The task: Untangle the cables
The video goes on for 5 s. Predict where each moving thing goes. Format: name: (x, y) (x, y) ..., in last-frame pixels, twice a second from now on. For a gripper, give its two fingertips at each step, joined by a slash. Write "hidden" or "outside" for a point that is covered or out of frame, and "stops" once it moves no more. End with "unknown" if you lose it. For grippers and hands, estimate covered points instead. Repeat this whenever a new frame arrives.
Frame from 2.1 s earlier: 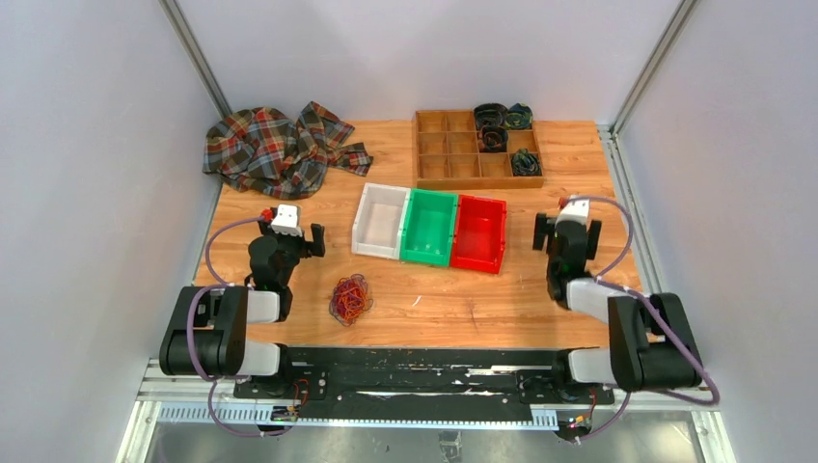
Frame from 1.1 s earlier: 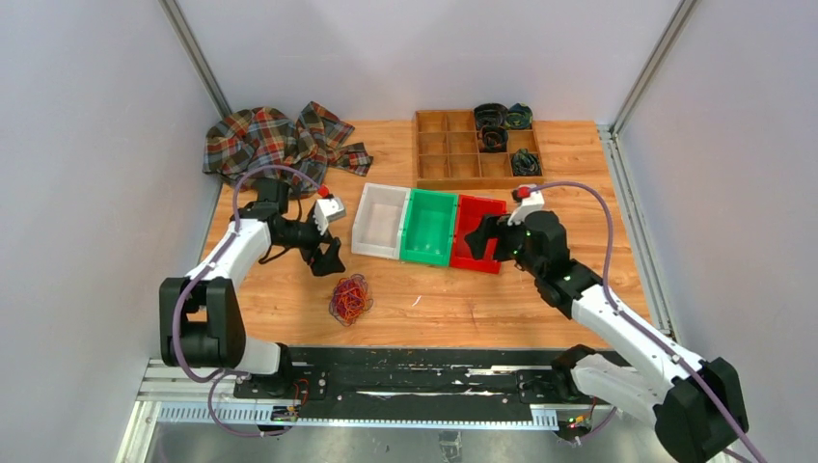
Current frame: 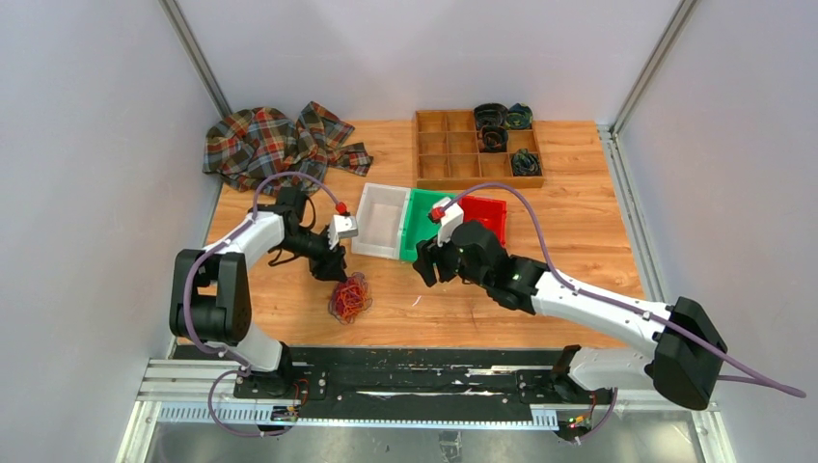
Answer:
tangled red and purple cable bundle: (350, 298) (349, 289) (355, 274) (354, 280) (356, 273) (355, 274) (369, 270) (376, 279) (382, 287) (385, 285) (390, 284)
thin orange cable: (350, 298) (349, 289) (355, 274) (354, 280) (356, 273) (355, 272) (365, 259) (374, 272) (382, 287) (385, 285) (390, 284)
thin orange cable: (350, 298) (349, 289) (355, 274) (354, 280) (356, 273) (355, 274) (369, 270) (376, 279) (382, 287) (385, 285) (390, 284)
robot's left gripper: (346, 268)/(348, 279) (348, 263)/(348, 263) (351, 256)/(351, 256) (353, 258)/(353, 258) (358, 254)/(358, 254) (360, 228)/(360, 228) (352, 195)/(352, 195) (322, 136)/(322, 137) (335, 206)/(338, 209) (346, 252)/(359, 275) (369, 271)/(378, 291)
robot's right gripper: (414, 264)/(434, 250) (412, 265)/(429, 253) (370, 271)/(394, 247) (355, 259)/(380, 235) (349, 255)/(373, 233) (350, 257)/(373, 238) (361, 262)/(383, 247) (361, 260)/(382, 248) (377, 272)/(395, 260) (400, 262)/(413, 254) (414, 266)/(428, 260)

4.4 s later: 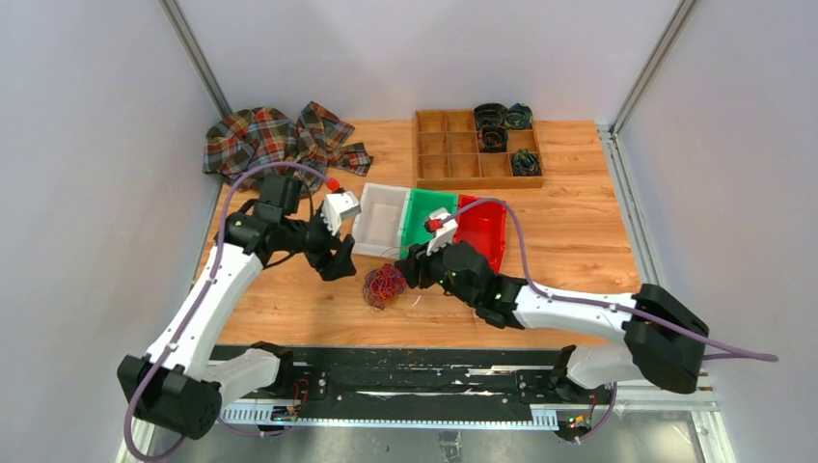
tangled red and purple cable bundle: (385, 285) (390, 284) (388, 285) (378, 279) (373, 276) (377, 270) (389, 269) (391, 258) (387, 263) (385, 266) (388, 290)
thin orange cable: (385, 285) (390, 284) (388, 285) (378, 279) (373, 276) (377, 270) (389, 269) (391, 258) (387, 263) (385, 266) (388, 287)
thin orange cable: (385, 285) (390, 284) (388, 285) (378, 279) (373, 276) (377, 270) (389, 269) (391, 258) (387, 263) (385, 266) (388, 290)
robot's left gripper: (343, 249)/(356, 271) (367, 270)/(377, 291) (378, 275)/(379, 277) (374, 260)/(374, 260) (373, 252)/(373, 252) (372, 250)/(375, 255) (360, 246)/(373, 265) (371, 259)/(378, 279) (374, 251)/(383, 262) (380, 250)/(381, 251) (372, 249)/(372, 249)
robot's right gripper: (396, 262)/(409, 255) (414, 266)/(427, 260) (415, 267)/(429, 260) (400, 274)/(423, 259) (377, 267)/(400, 249) (378, 252)/(379, 251) (386, 247)/(386, 247) (390, 233)/(391, 233) (384, 236)/(385, 236) (384, 237)/(385, 236) (374, 235)/(390, 230)

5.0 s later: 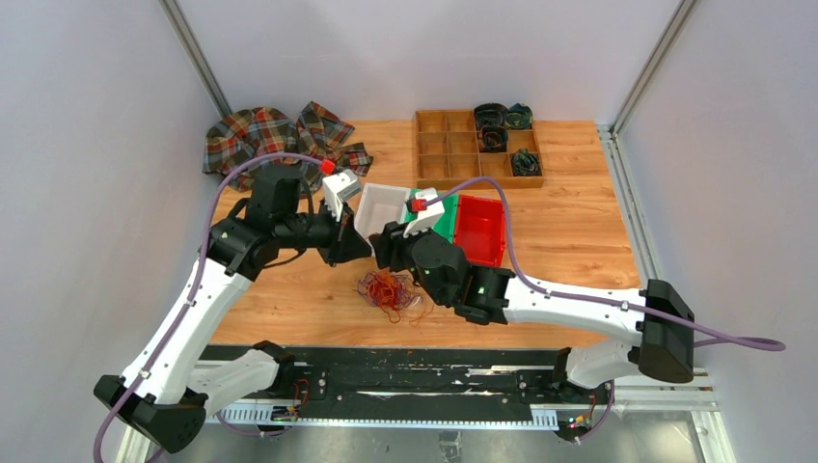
thin orange cable: (389, 289) (379, 265) (370, 242) (344, 194) (264, 54) (231, 118) (335, 161) (396, 181) (430, 184) (455, 180) (479, 178)
robot's left gripper: (372, 251)/(372, 252) (373, 225)/(373, 225) (372, 191)/(372, 191) (312, 115)/(312, 115) (165, 16)/(166, 16) (202, 38)/(203, 38) (351, 140)/(351, 140) (381, 127)/(381, 128) (441, 138)/(441, 138) (484, 132)/(484, 132) (486, 125)/(486, 125)
robot's right gripper: (371, 236)/(388, 230) (361, 244)/(382, 237) (360, 260)/(379, 251) (376, 276)/(394, 267) (385, 284)/(401, 277) (376, 266)/(405, 252) (367, 213)/(397, 200) (426, 215)/(456, 208) (479, 221)/(511, 220) (494, 223)/(528, 225) (496, 249)/(529, 248)

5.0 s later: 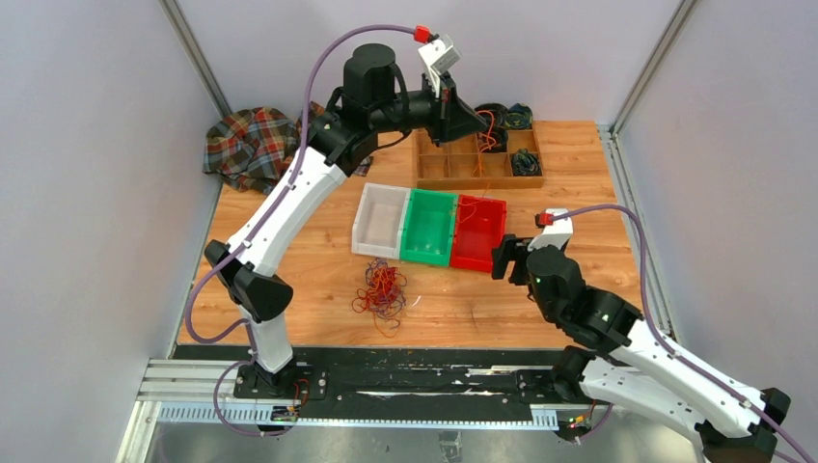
thin orange cable: (479, 176) (481, 203) (482, 223) (481, 227) (480, 230) (477, 236) stops
robot's left gripper: (486, 125)/(486, 125) (490, 136)/(491, 136) (499, 157)/(499, 157) (475, 184)/(475, 184) (494, 188)/(494, 189) (493, 205)/(493, 205) (472, 228)/(480, 242) (446, 180)/(461, 206) (382, 252)/(389, 269) (379, 266)/(385, 273) (381, 261)/(381, 261)
robot's right gripper: (495, 248)/(528, 247) (507, 266)/(540, 264) (515, 264)/(547, 264) (509, 263)/(541, 263) (509, 259)/(540, 260) (512, 259)/(543, 260) (509, 258)/(541, 259) (504, 250)/(536, 251) (467, 254)/(492, 250) (461, 259)/(485, 255) (460, 261)/(480, 256)

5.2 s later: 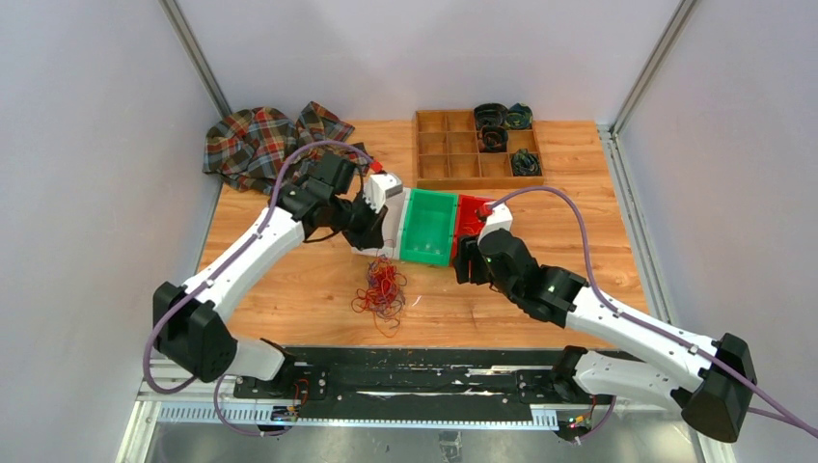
thin orange cable: (381, 290) (391, 287) (390, 282) (382, 260) (375, 222) (353, 140) (299, 71) (333, 124) (424, 164) (462, 178) (472, 190)
robot's left gripper: (383, 245)/(383, 245) (385, 238)/(385, 239) (387, 240)/(387, 240) (385, 211)/(385, 211) (370, 159)/(370, 160) (333, 92)/(333, 92) outside (311, 58)/(311, 59) (402, 134)/(402, 134) (452, 132)/(452, 132) (481, 132)/(481, 132)
robot's right gripper: (454, 259)/(476, 254) (399, 249)/(426, 234) (383, 238)/(408, 225) (365, 240)/(389, 227) (371, 260)/(391, 248) (376, 275)/(397, 264) (375, 274)/(400, 261) (362, 235)/(392, 219) (395, 207)/(425, 194) (460, 226)/(494, 220) (485, 230)/(520, 229)

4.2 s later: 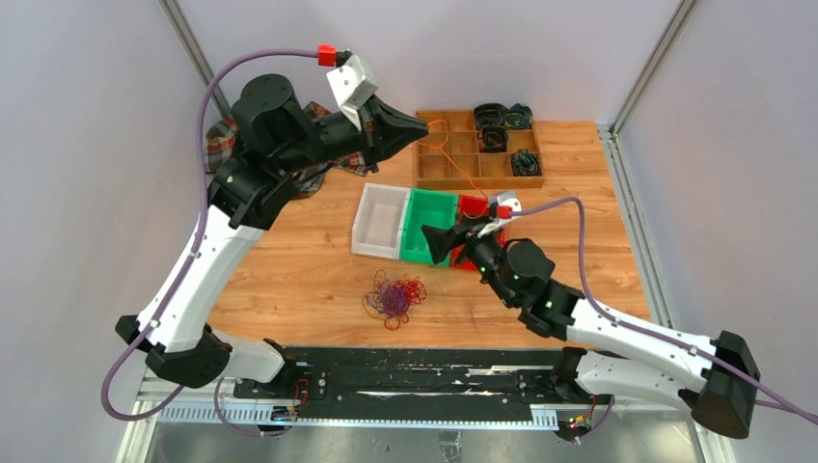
thin orange cable: (458, 173) (467, 184) (476, 195) (481, 207) (478, 226) (476, 235) stops
robot's left gripper: (428, 128)/(428, 128) (471, 135)/(471, 135) (483, 129)/(483, 130) (489, 141)/(489, 141) (484, 153)/(484, 153) (478, 181)/(478, 182) (450, 209)/(450, 209) (459, 200)/(459, 200) (490, 221)/(490, 221) (475, 232)/(475, 232) (471, 206)/(480, 228)
robot's right gripper: (424, 224)/(455, 213) (480, 226)/(514, 223) (492, 233)/(526, 233) (508, 236)/(541, 239) (509, 238)/(542, 243) (515, 234)/(547, 243) (520, 236)/(549, 248) (523, 233)/(551, 246) (529, 230)/(555, 244) (534, 232)/(560, 247) (537, 231)/(564, 246)

